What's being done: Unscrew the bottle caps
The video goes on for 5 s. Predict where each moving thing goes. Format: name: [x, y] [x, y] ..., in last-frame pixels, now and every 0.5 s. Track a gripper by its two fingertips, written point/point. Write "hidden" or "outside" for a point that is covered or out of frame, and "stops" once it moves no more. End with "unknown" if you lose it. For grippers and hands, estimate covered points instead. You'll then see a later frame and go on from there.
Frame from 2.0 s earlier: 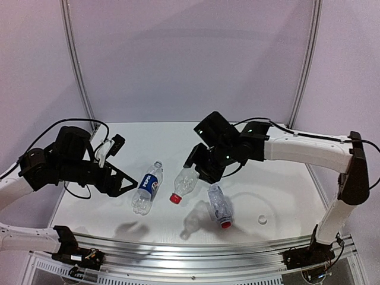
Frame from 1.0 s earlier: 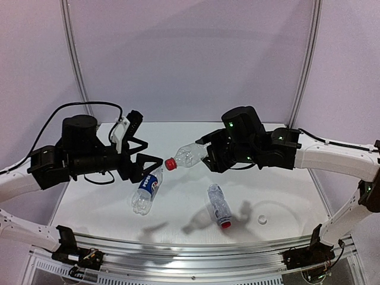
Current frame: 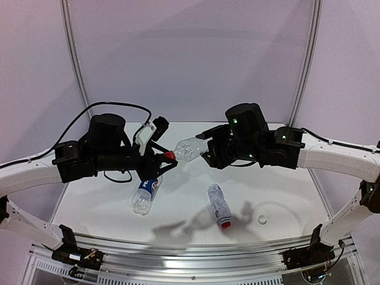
clear unlabeled plastic bottle: [194, 148] [194, 147] [183, 162] [172, 178] [169, 185] [168, 184] [168, 184] [167, 182] [165, 177] [169, 172] [166, 165]
red bottle cap: [169, 157] [168, 154] [154, 164] [139, 173] [136, 175] [138, 173] [139, 173] [140, 171] [140, 164] [149, 151] [148, 140]
left gripper: [178, 163]/[169, 151] [178, 157]/[172, 150] [162, 167]/[160, 160] [147, 176]/[148, 171] [144, 179]/[145, 174] [146, 177]/[147, 173] [146, 177]/[147, 173] [147, 175]/[148, 171] [148, 171]/[148, 164] [138, 145]/[137, 137] [141, 132]/[139, 125]
right gripper: [201, 155]/[195, 137] [201, 154]/[195, 135] [202, 161]/[207, 143] [203, 169]/[218, 150] [186, 176]/[200, 149] [178, 189]/[186, 156] [175, 198]/[182, 165] [172, 198]/[177, 175] [169, 192]/[175, 174] [167, 187]/[176, 173] [162, 180]/[172, 168]

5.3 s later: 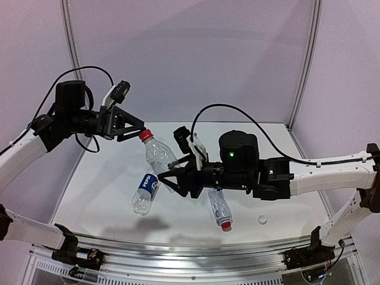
clear unlabeled plastic bottle: [162, 161] [160, 162] [156, 152] [167, 161] [177, 167] [178, 168] [174, 167] [171, 166] [169, 162] [172, 159] [181, 161]
red bottle cap: [145, 135] [144, 137] [143, 128] [153, 138] [165, 140] [167, 138] [162, 136] [160, 136] [159, 134] [163, 133] [172, 133]
left gripper: [146, 129]/[144, 123] [149, 134]/[150, 131] [149, 126]/[150, 122] [140, 138]/[154, 127] [136, 129]/[140, 120] [144, 130]/[144, 123] [156, 135]/[156, 130] [161, 134]/[162, 131] [162, 132]/[164, 129] [155, 133]/[159, 128] [134, 136]/[142, 129]
right gripper: [158, 176]/[168, 165] [155, 176]/[166, 165] [152, 166]/[167, 156] [164, 174]/[177, 164] [170, 181]/[183, 171] [169, 182]/[181, 174] [165, 182]/[175, 174] [162, 180]/[173, 173] [161, 176]/[175, 168] [165, 173]/[180, 165] [172, 174]/[187, 167]

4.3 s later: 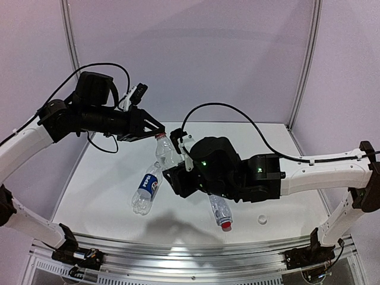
clear unlabeled plastic bottle: [169, 158] [178, 160] [179, 161] [170, 161] [166, 160] [173, 156] [186, 150] [171, 156] [156, 158] [158, 152] [166, 155]
red bottle cap: [160, 132] [169, 133] [171, 132] [161, 129] [157, 128] [165, 125] [179, 122] [162, 125] [146, 128] [150, 125] [157, 129]
left gripper: [163, 132]/[165, 128] [141, 135]/[148, 129] [132, 134]/[136, 127] [145, 128]/[142, 123] [156, 126]/[156, 123] [158, 128]/[163, 123] [157, 130]/[172, 122] [146, 128]/[148, 119] [152, 126]/[151, 122] [155, 125]/[157, 120] [153, 134]/[162, 127]
right gripper: [162, 172]/[178, 164] [169, 174]/[185, 167] [169, 175]/[183, 168] [159, 175]/[169, 169] [156, 175]/[166, 168] [163, 169]/[176, 163] [176, 161]/[193, 155] [161, 170]/[173, 163] [147, 172]/[158, 164] [150, 167]/[164, 159] [157, 169]/[174, 161]

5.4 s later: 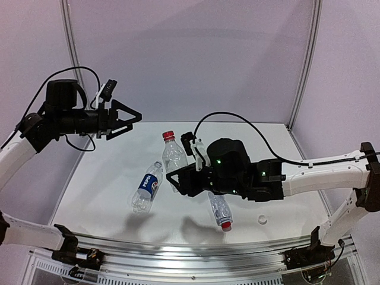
clear unlabeled plastic bottle: [176, 162] [179, 161] [187, 156] [189, 156] [189, 155] [187, 152] [195, 157] [200, 158] [198, 159] [198, 159] [197, 151]
red bottle cap: [168, 135] [171, 131] [177, 125] [179, 124] [179, 124] [178, 123] [185, 128] [189, 126] [186, 125] [187, 125] [187, 119]
left gripper: [132, 128]/[141, 117] [148, 125]/[153, 114] [163, 125]/[170, 115] [172, 122]/[179, 115] [176, 121]/[182, 115] [180, 121]/[183, 116] [182, 129]/[193, 123] [186, 120]/[186, 116] [197, 117]/[196, 114] [198, 119]/[198, 117] [196, 114]/[198, 111]
right gripper: [166, 176]/[182, 169] [169, 175]/[182, 168] [177, 171]/[188, 163] [180, 171]/[190, 162] [180, 170]/[190, 162] [178, 167]/[189, 159] [187, 171]/[198, 163] [190, 174]/[197, 166] [189, 175]/[192, 166] [189, 175]/[192, 166] [187, 166]/[195, 157]

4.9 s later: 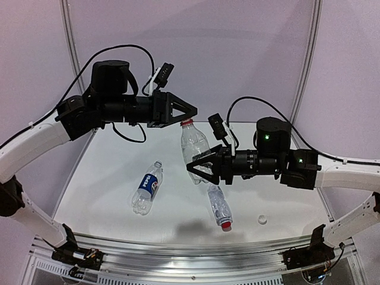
clear unlabeled plastic bottle: [196, 151] [202, 152] [200, 156] [198, 158] [197, 159] [199, 150] [203, 153] stops
red bottle cap: [186, 118] [192, 122] [190, 124] [187, 124] [186, 125] [189, 119] [192, 123] [192, 125] [191, 124] stops
left gripper: [196, 113]/[197, 110] [197, 120]/[202, 116] [180, 122]/[187, 115] [181, 122]/[185, 116] [191, 123]/[192, 119] [194, 118]/[197, 113] [190, 123]/[196, 118] [174, 125]/[184, 118] [186, 123]/[191, 118] [198, 121]/[199, 118] [196, 124]/[199, 120]
right gripper: [186, 166]/[194, 157] [194, 165]/[204, 157] [191, 171]/[199, 162] [189, 174]/[193, 166] [187, 175]/[191, 167] [190, 164]/[200, 156] [194, 166]/[205, 159] [194, 172]/[202, 164] [193, 174]/[199, 165] [192, 173]/[197, 164] [194, 169]/[203, 161]

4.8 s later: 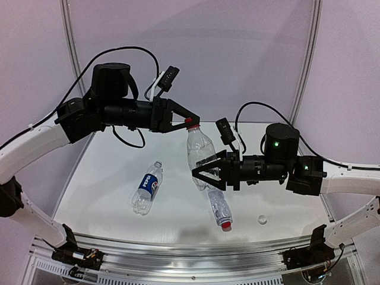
clear unlabeled plastic bottle: [201, 157] [205, 153] [211, 157] [225, 169] [238, 186] [236, 192] [234, 195] [235, 198] [236, 196] [238, 195] [240, 195]
red bottle cap: [191, 121] [193, 124] [187, 133] [181, 162] [183, 183] [192, 180] [195, 178] stops
left gripper: [199, 122]/[199, 118] [192, 127]/[199, 122] [187, 138]/[194, 132] [180, 166]/[188, 161] [176, 190]/[186, 187] [172, 194]/[187, 191] [170, 191]/[187, 190] [166, 195]/[183, 196] [161, 199]/[170, 196] [154, 198]/[161, 191] [151, 197]/[159, 189]
right gripper: [192, 172]/[197, 163] [198, 166]/[211, 157] [206, 170]/[220, 160] [221, 180]/[234, 171] [233, 195]/[247, 189] [231, 202]/[246, 196] [230, 200]/[244, 191] [227, 187]/[239, 179] [211, 191]/[225, 185] [206, 195]/[222, 190] [207, 197]/[223, 193]

